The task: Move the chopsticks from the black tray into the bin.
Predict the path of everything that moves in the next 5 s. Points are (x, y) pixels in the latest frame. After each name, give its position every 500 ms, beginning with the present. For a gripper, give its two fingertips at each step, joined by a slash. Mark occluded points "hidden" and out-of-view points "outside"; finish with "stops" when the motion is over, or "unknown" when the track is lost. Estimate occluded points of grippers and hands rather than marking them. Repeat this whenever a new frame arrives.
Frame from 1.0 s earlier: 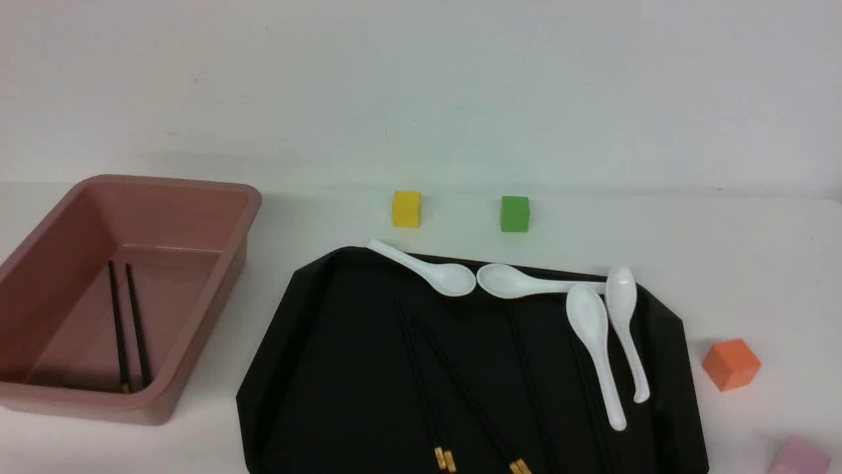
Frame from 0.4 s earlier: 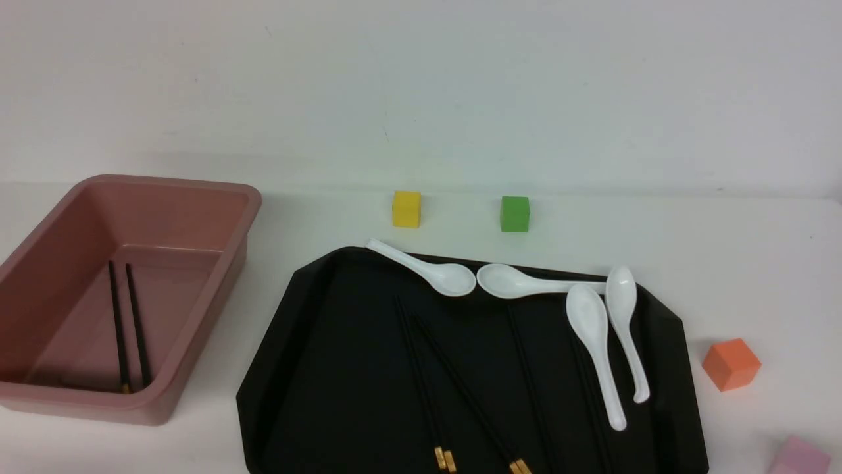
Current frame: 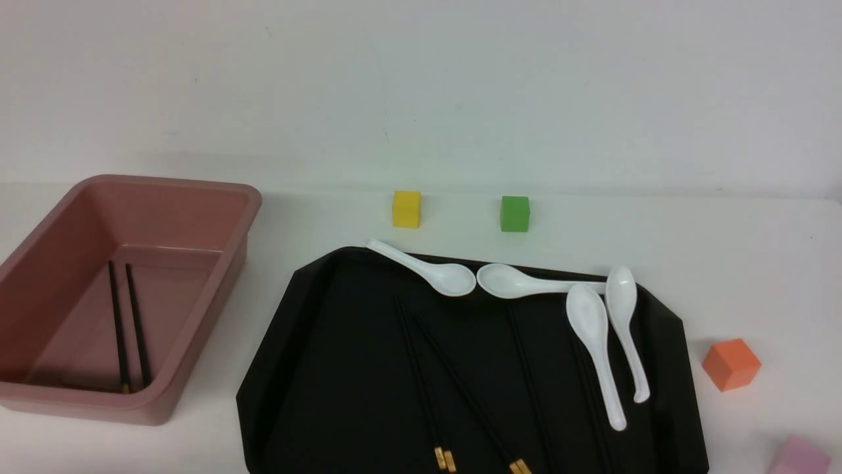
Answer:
black gold-tipped chopstick pair: (422, 384) (422, 384) (422, 384) (422, 384) (422, 384) (422, 384) (418, 388) (382, 290) (118, 242) (126, 290) (142, 324)
robot's left gripper: outside outside/(87, 472) (117, 398)/(117, 398) outside outside (408, 422)/(449, 411) (414, 432)/(445, 424) (399, 340)/(414, 338) (112, 232)/(130, 229) (119, 290)/(134, 289) (109, 246)/(127, 246)

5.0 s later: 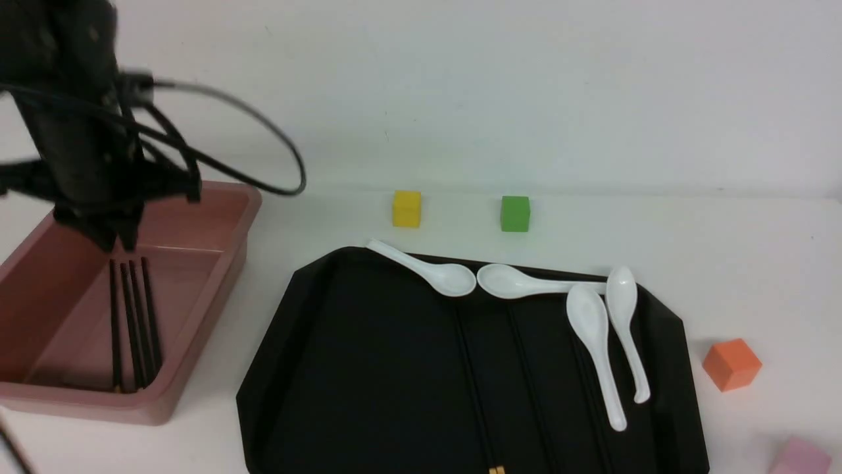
robot's left gripper: (109, 246)/(127, 246) outside outside (10, 447)/(10, 447) outside outside stops

